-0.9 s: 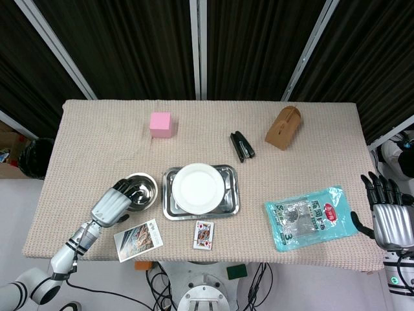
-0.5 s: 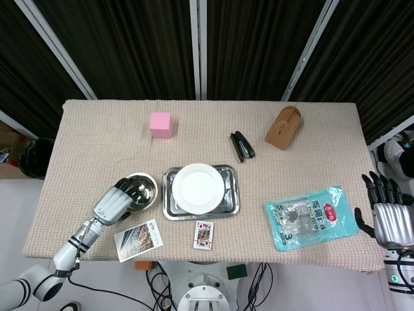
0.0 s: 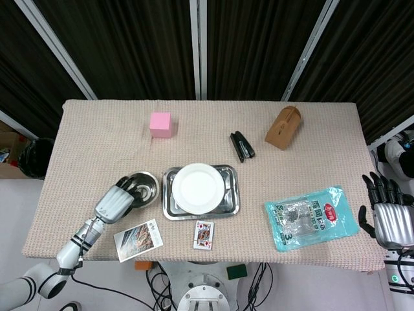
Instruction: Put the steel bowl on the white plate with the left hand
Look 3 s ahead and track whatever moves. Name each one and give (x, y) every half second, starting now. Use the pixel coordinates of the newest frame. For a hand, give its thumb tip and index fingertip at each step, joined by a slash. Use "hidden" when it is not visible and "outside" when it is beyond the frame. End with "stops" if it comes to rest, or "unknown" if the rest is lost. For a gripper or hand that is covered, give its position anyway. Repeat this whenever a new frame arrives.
steel bowl: (142, 190) (135, 185) (144, 180) (170, 179) (191, 181) (199, 184) (204, 187)
left robot hand: (133, 206)/(139, 193) (135, 201)/(138, 190) (149, 195)/(150, 184) (175, 195)/(178, 184) (193, 197)/(199, 187) (199, 199)/(205, 191) (199, 203)/(205, 192)
right robot hand: (363, 207)/(364, 176) (362, 207)/(364, 176) (362, 207)/(364, 176) (369, 205)/(372, 174) (378, 204)/(383, 173) (381, 203)/(387, 172) (381, 203)/(387, 172)

